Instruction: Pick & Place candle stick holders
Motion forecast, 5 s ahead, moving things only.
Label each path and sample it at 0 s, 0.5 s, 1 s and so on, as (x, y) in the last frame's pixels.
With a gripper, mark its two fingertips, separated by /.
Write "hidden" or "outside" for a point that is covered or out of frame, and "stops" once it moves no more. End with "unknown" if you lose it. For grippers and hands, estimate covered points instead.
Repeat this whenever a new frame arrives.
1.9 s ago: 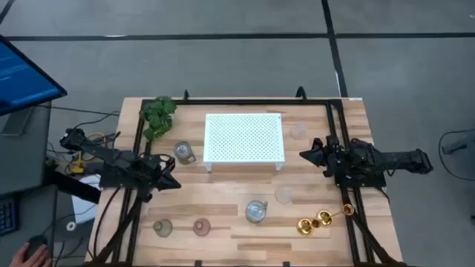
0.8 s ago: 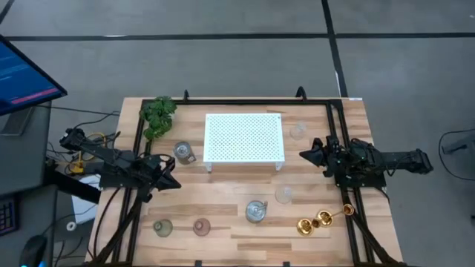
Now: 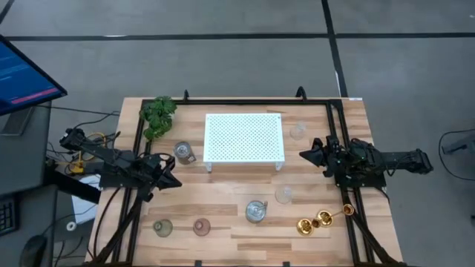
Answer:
left gripper: (182, 185)/(182, 184) (181, 185)/(181, 183) (183, 166)/(183, 165) (188, 152)/(188, 151) (196, 136)/(196, 134) (203, 130)/(203, 128) (209, 134)/(209, 132) (211, 135)/(211, 133) stops
right gripper: (299, 154)/(299, 153) (299, 154)/(299, 153) (300, 151)/(300, 150) (307, 144)/(307, 142) (314, 136)/(314, 134) (326, 136)/(326, 132) (344, 139)/(344, 131) (346, 144)/(346, 135) (344, 149)/(344, 139) (342, 154)/(342, 144) (368, 161)/(363, 151)

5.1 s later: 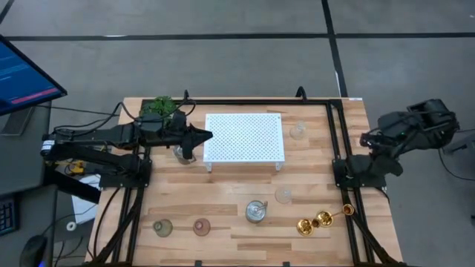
right gripper: (373, 162)/(367, 154) (367, 179)/(359, 171) (364, 186)/(353, 177) (361, 199)/(348, 189) (359, 208)/(344, 197) (354, 211)/(339, 199) (353, 214)/(338, 203) (352, 215)/(339, 204) (352, 216)/(339, 205) stops

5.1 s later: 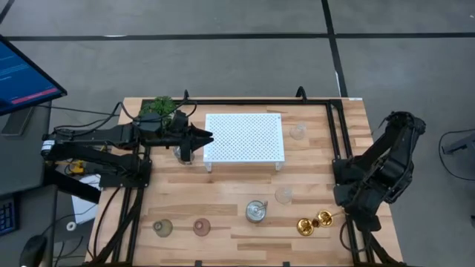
tall gold candlestick holder: (334, 215) (334, 215) (334, 214) (334, 212) (335, 205) (326, 199) (318, 186) (314, 170) (310, 155) (309, 149) (302, 146)
right gripper: (348, 215)/(341, 207) (346, 213)/(343, 209) (345, 211)/(343, 208) (344, 208)/(343, 205) (344, 201)/(342, 198) (335, 194)/(332, 191) (326, 181)/(324, 178) (321, 165)/(320, 162) (316, 150)/(315, 147) (313, 143)/(313, 140) (308, 140)/(307, 137)

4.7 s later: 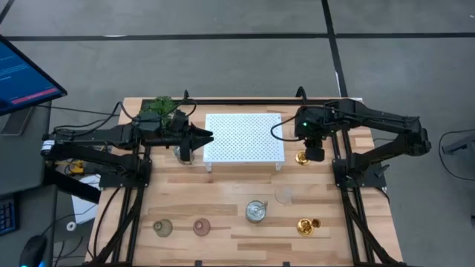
tall gold candlestick holder: (308, 149) (298, 145) (296, 144) (295, 144) (294, 144) (294, 144) (294, 144) (294, 144) (294, 144) (293, 145) (301, 140)
right gripper: (312, 142)/(312, 139) (304, 139)/(304, 136) (301, 139)/(301, 133) (299, 139)/(298, 131) (298, 135)/(299, 128) (309, 137)/(310, 135) (298, 151)/(301, 149) (295, 148)/(298, 144) (292, 145)/(296, 138) (291, 143)/(294, 138) (301, 136)/(302, 134)

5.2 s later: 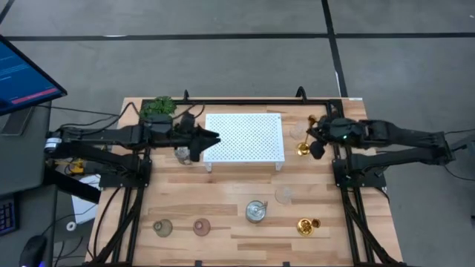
tall gold candlestick holder: (307, 136) (282, 135) (258, 134) (239, 131) (239, 129) (238, 123) (225, 106) (213, 102) (217, 105) (216, 107) (215, 108)
left gripper: (220, 140)/(219, 134) (227, 140)/(226, 131) (234, 139)/(234, 128) (238, 137)/(239, 125) (238, 136)/(239, 132) (238, 130)/(238, 127) (227, 113)/(226, 111) (216, 110)/(215, 107) (220, 112)/(220, 109) stops
right gripper: (307, 132)/(307, 130) (282, 131)/(283, 129) (258, 130)/(258, 128) (238, 127)/(239, 125) (239, 125)/(239, 122) (247, 120)/(248, 113) (274, 109)/(276, 97) (284, 105)/(286, 94) (280, 106)/(282, 96) stops

